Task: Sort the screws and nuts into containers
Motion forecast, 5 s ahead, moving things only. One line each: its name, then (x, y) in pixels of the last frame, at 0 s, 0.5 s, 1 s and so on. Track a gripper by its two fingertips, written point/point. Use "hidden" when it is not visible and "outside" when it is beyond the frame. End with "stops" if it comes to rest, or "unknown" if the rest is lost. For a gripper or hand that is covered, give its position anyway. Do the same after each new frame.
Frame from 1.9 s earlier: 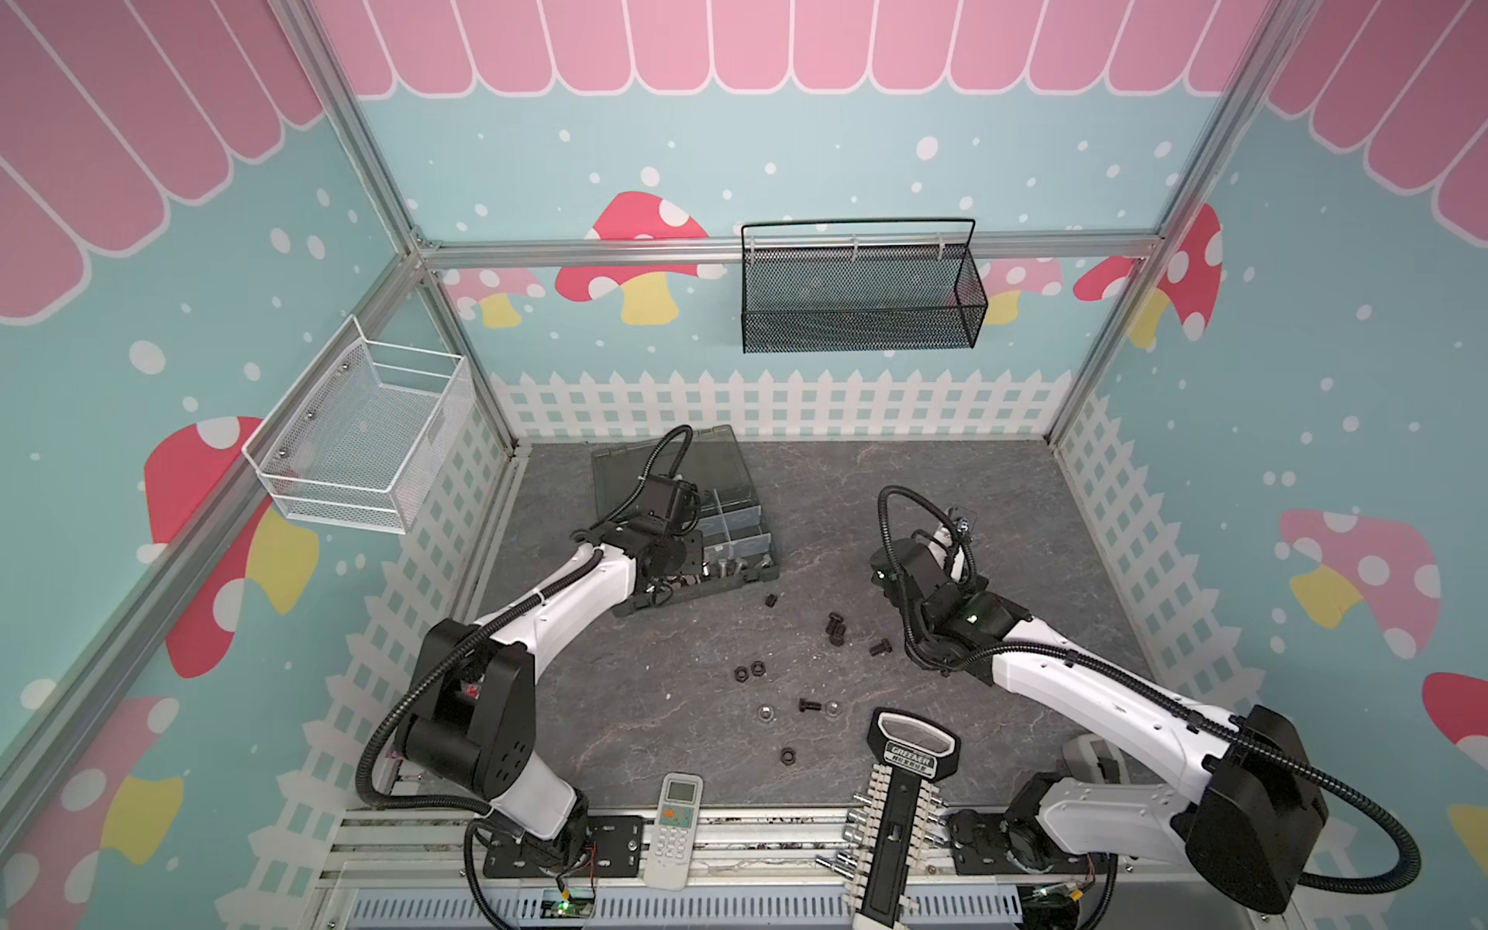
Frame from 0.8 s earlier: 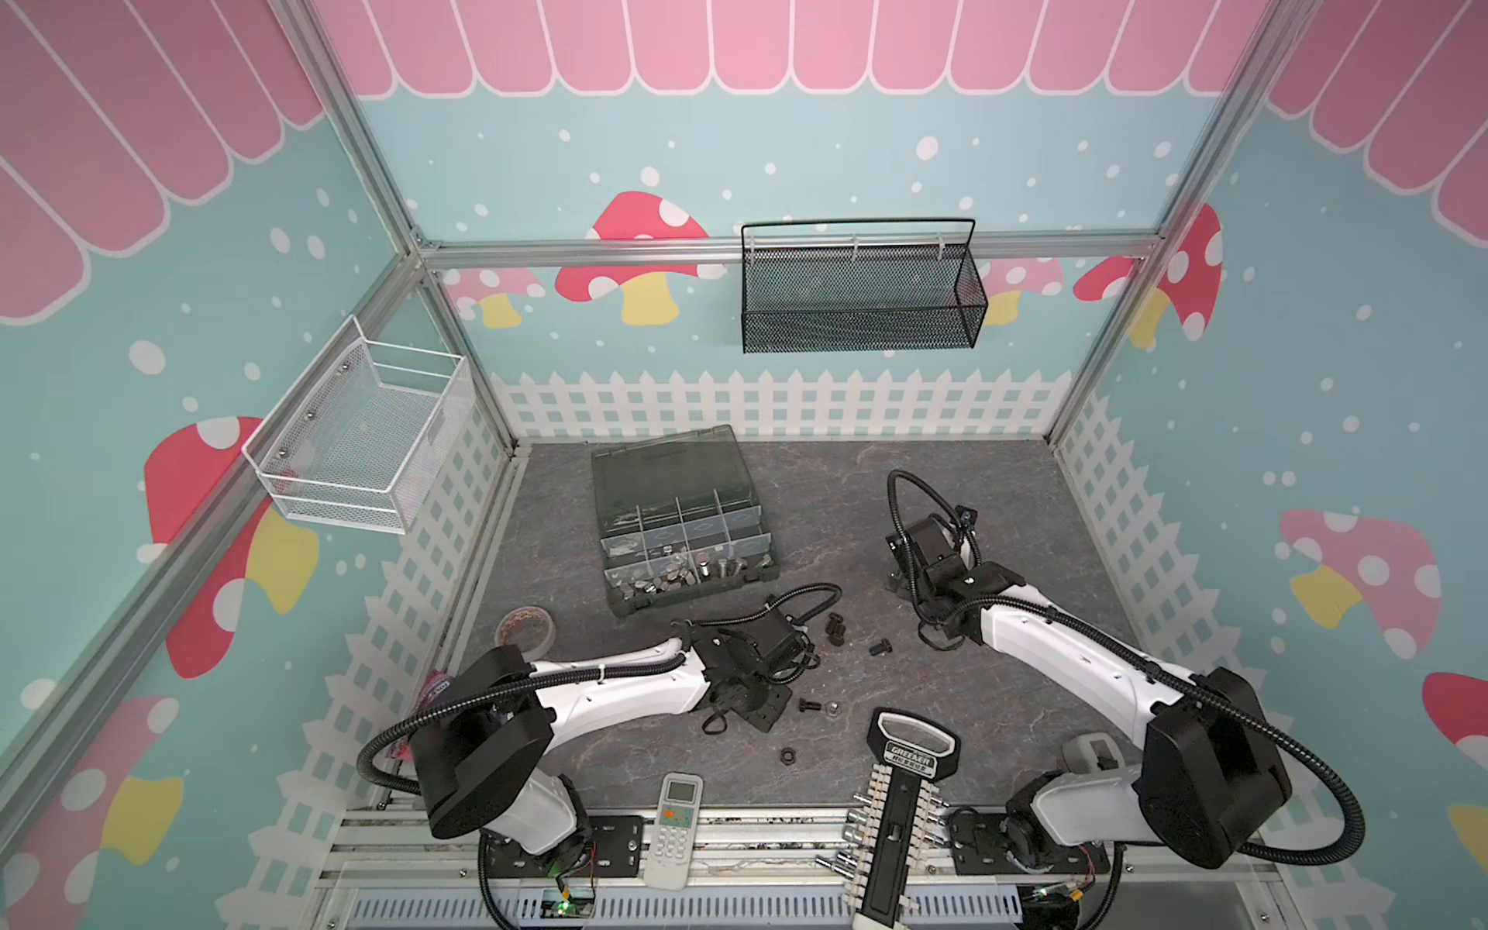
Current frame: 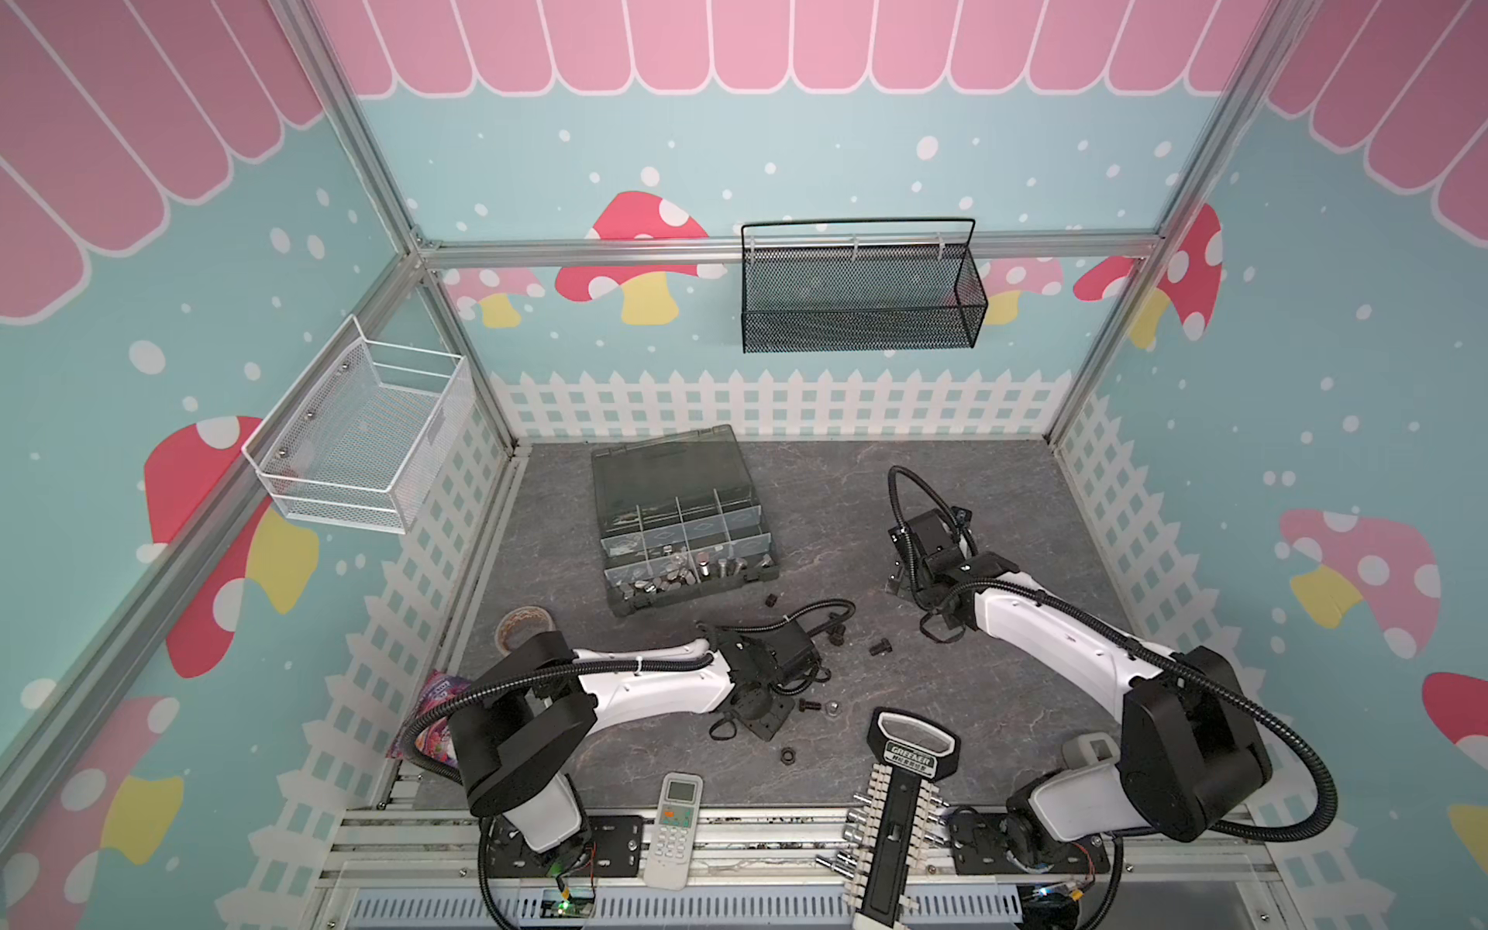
robot's left gripper: (753, 703)/(772, 719) (756, 704)/(771, 716) (754, 699)/(764, 708) (712, 614)/(723, 617) (659, 533)/(669, 532) (653, 540)/(665, 538) (650, 545)/(669, 542) (646, 540)/(672, 537) (747, 582)/(775, 593) (823, 658)/(842, 685) (828, 690)/(842, 719)
robot's right gripper: (906, 573)/(963, 592) (910, 570)/(968, 590) (914, 566)/(972, 587) (917, 562)/(975, 584) (915, 562)/(973, 585) (915, 562)/(972, 584) (914, 562)/(972, 584) (914, 561)/(972, 584) (920, 560)/(977, 583) (936, 563)/(992, 588) (946, 575)/(1002, 601)

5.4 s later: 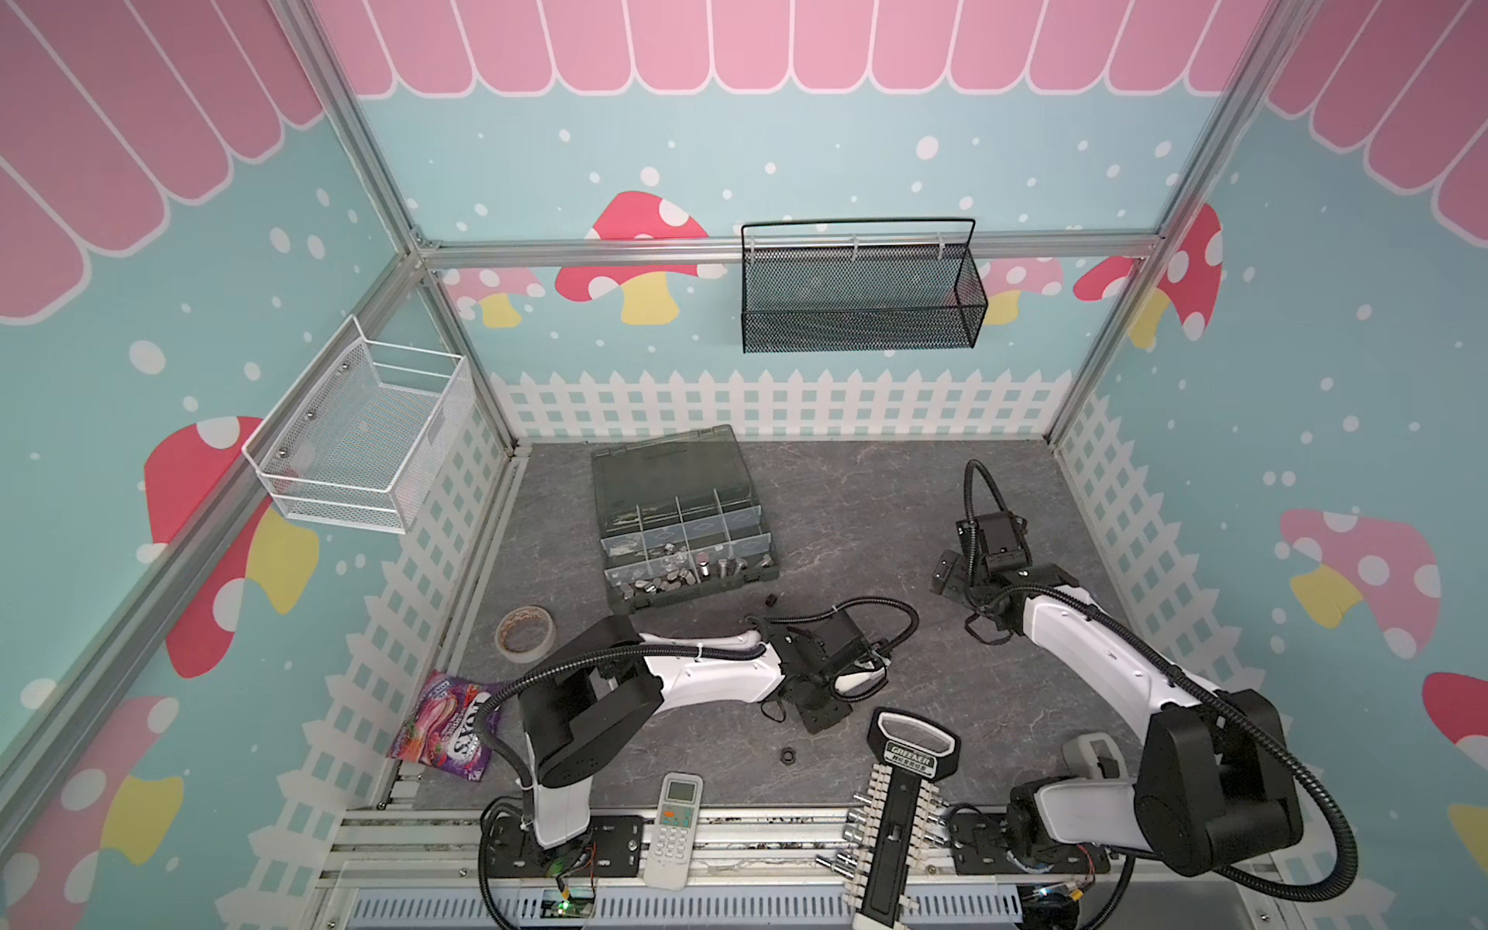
robot's left gripper: (827, 692)/(839, 718) (829, 694)/(837, 711) (830, 696)/(835, 706) (815, 637)/(821, 644) (723, 529)/(732, 531) (667, 530)/(675, 529) (659, 531)/(671, 528) (646, 531)/(673, 524) (621, 535)/(675, 519) (628, 542)/(679, 525) (634, 537)/(684, 521)
robot's right gripper: (945, 575)/(1001, 601) (946, 575)/(1001, 601) (947, 575)/(1002, 601) (951, 568)/(1006, 596) (939, 561)/(994, 586) (932, 562)/(986, 586) (921, 571)/(975, 592) (899, 582)/(951, 596) (878, 623)/(926, 634) (872, 638)/(919, 649) (871, 648)/(916, 656)

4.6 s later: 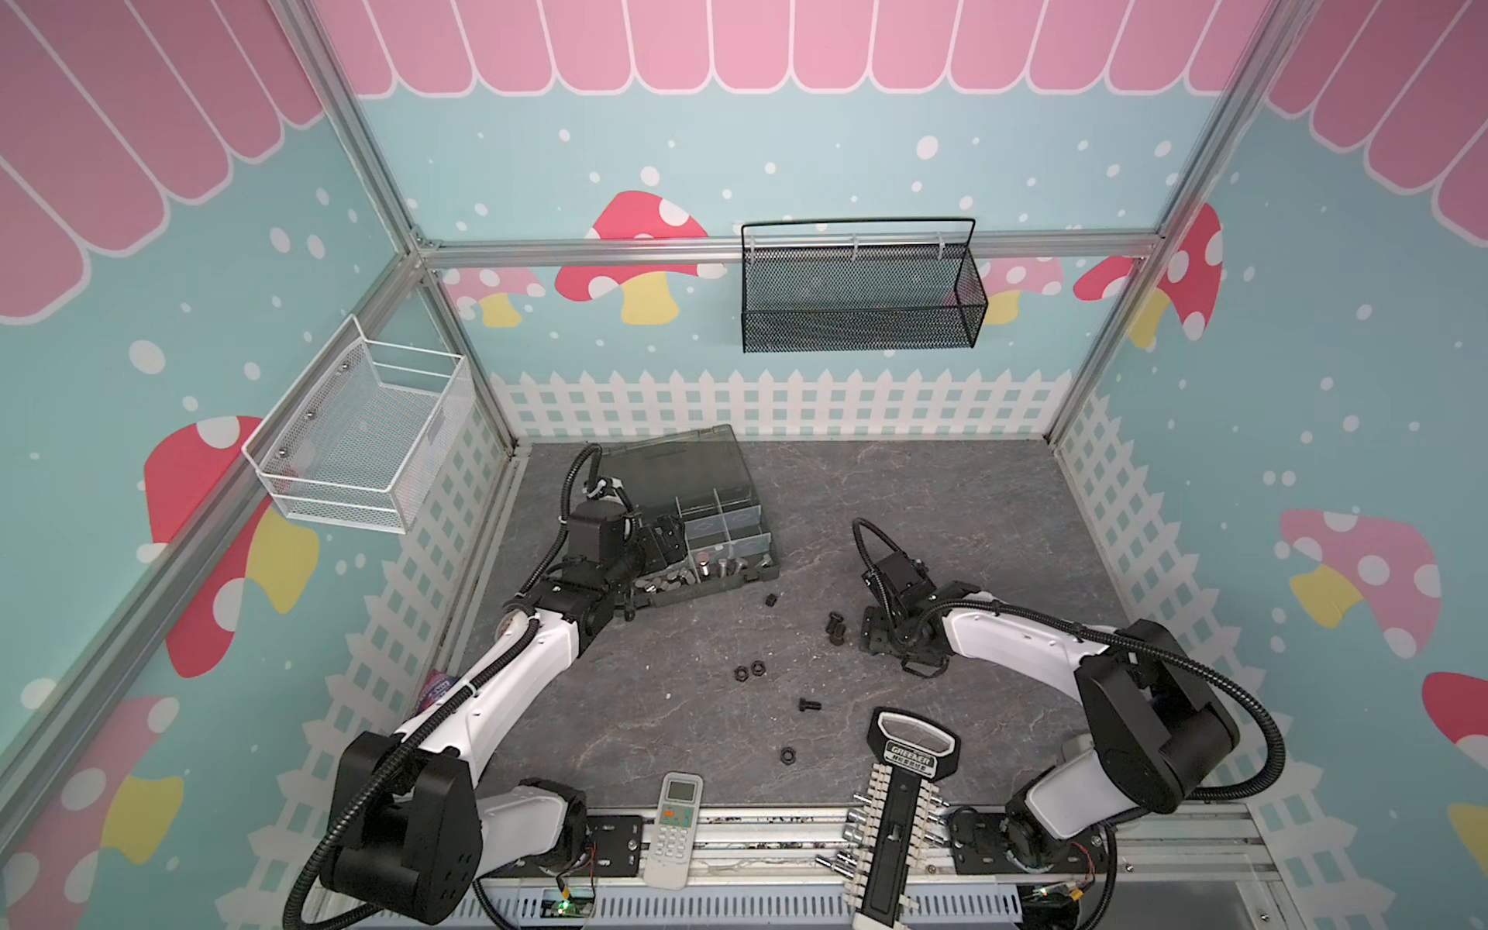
robot's left gripper: (629, 540)/(681, 524) (634, 537)/(685, 521) (636, 538)/(686, 522) (635, 538)/(686, 522) (628, 539)/(679, 522) (621, 550)/(672, 530) stops
robot's right gripper: (869, 638)/(916, 648) (873, 649)/(913, 656) (882, 650)/(897, 653) (884, 650)/(890, 651) (851, 596)/(856, 597) (773, 531)/(779, 530) (712, 511)/(717, 509) (700, 520)/(711, 515) (700, 522)/(718, 514) (764, 553)/(786, 547) (824, 616)/(850, 614)

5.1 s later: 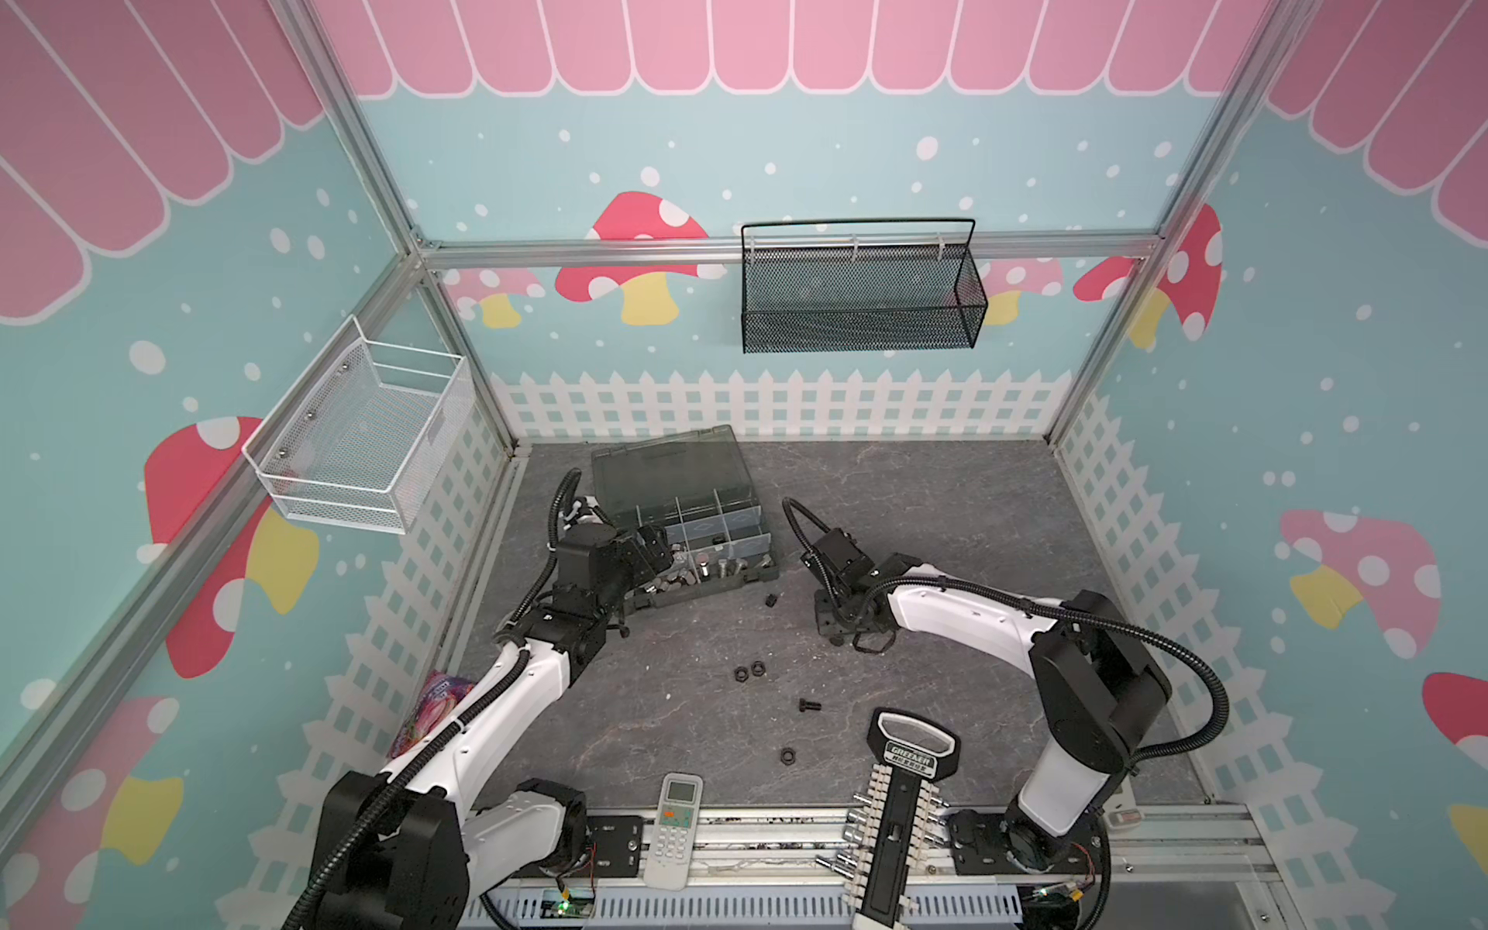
robot's right gripper: (826, 618)/(852, 616) (823, 618)/(847, 617) (820, 621)/(839, 620) (815, 621)/(833, 620) (815, 618)/(827, 617) (775, 549)/(786, 548) (715, 516)/(725, 513) (700, 513)/(710, 508) (694, 515)/(710, 507) (702, 516)/(721, 508) (779, 566)/(804, 561)

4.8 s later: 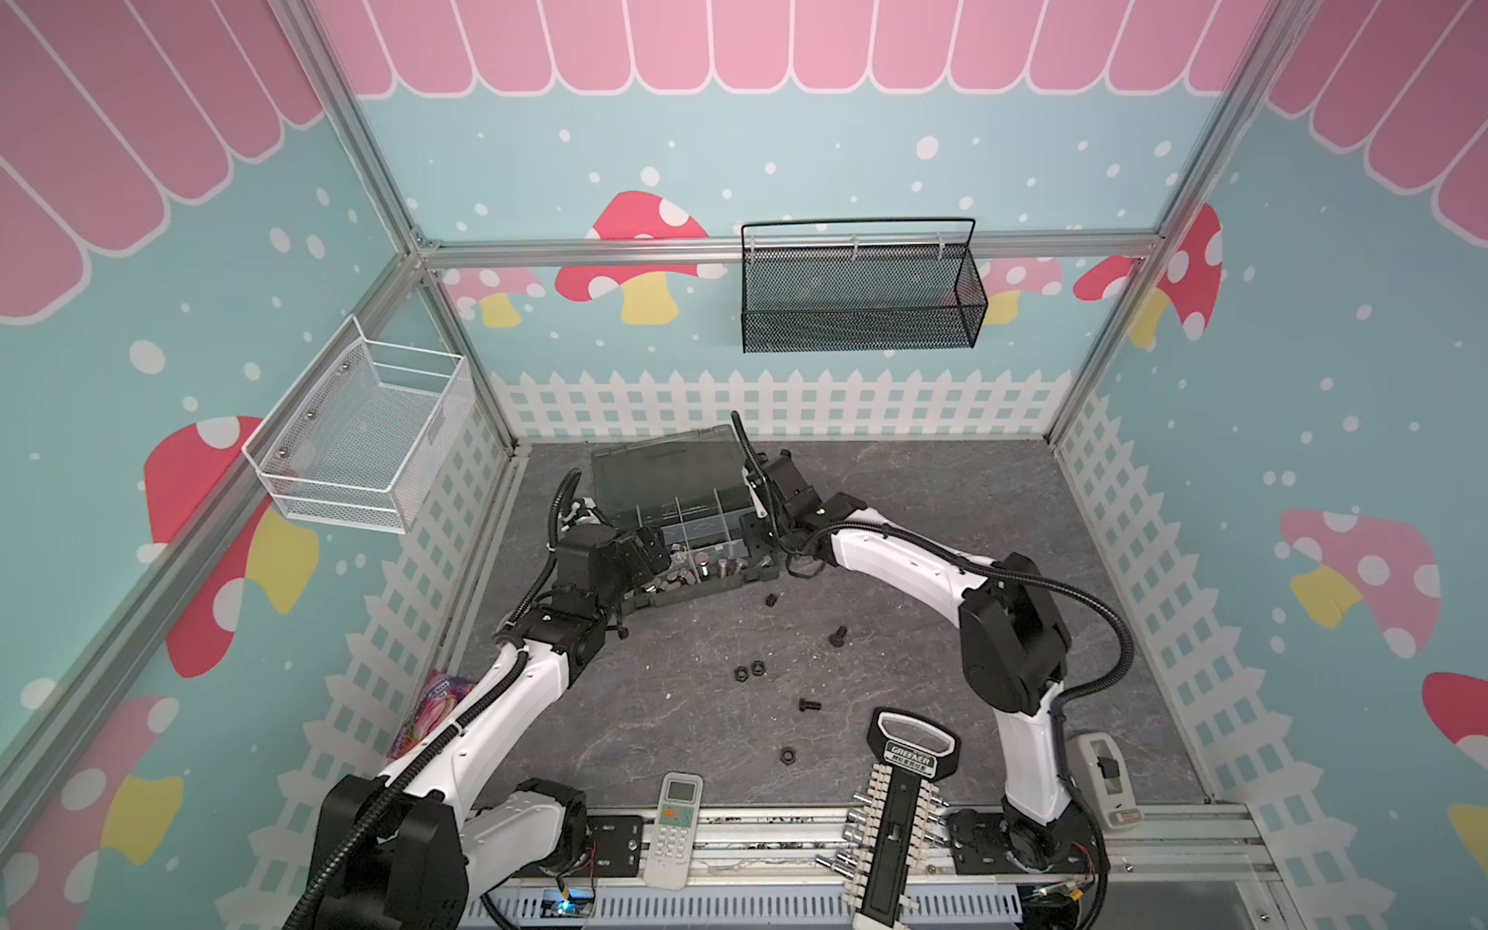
robot's right gripper: (743, 533)/(766, 526) (817, 608)/(844, 606) (823, 630)/(852, 631) (824, 639)/(846, 639) (825, 638)/(837, 638) (816, 630)/(829, 628) (762, 561)/(774, 559) (715, 525)/(726, 520) (698, 520)/(708, 514) (695, 530)/(708, 524) (695, 537)/(714, 527)

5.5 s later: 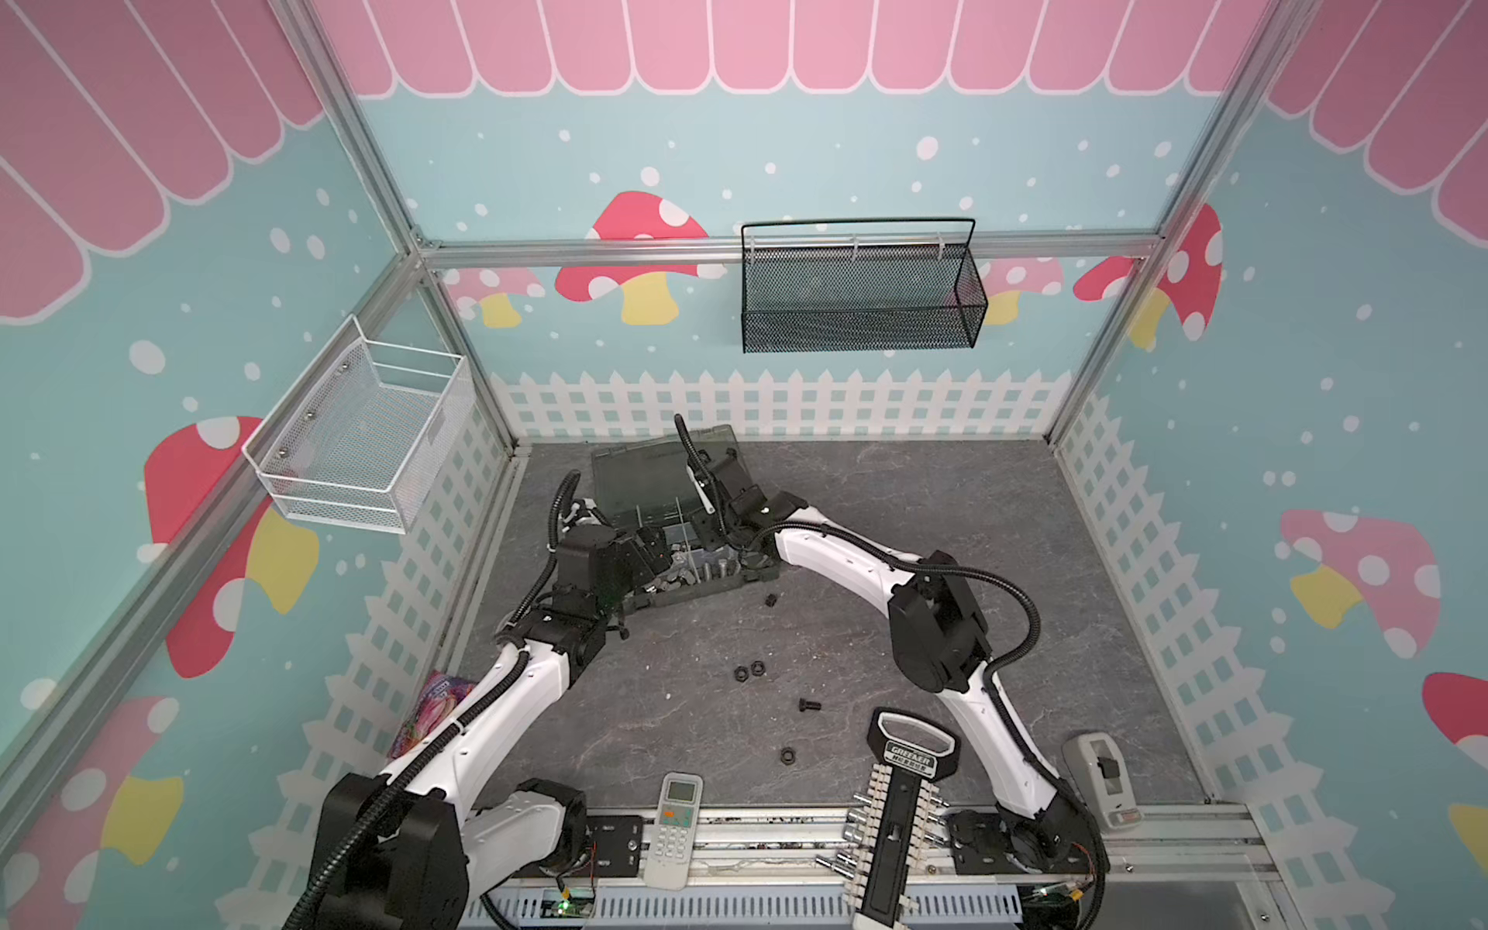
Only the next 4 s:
robot's right gripper: (696, 522)/(723, 508) (744, 539)/(775, 526) (807, 651)/(834, 638) (805, 701)/(826, 685) (804, 705)/(822, 690) (801, 703)/(819, 688) (805, 712)/(823, 698) (807, 713)/(822, 701) (803, 708)/(807, 704)

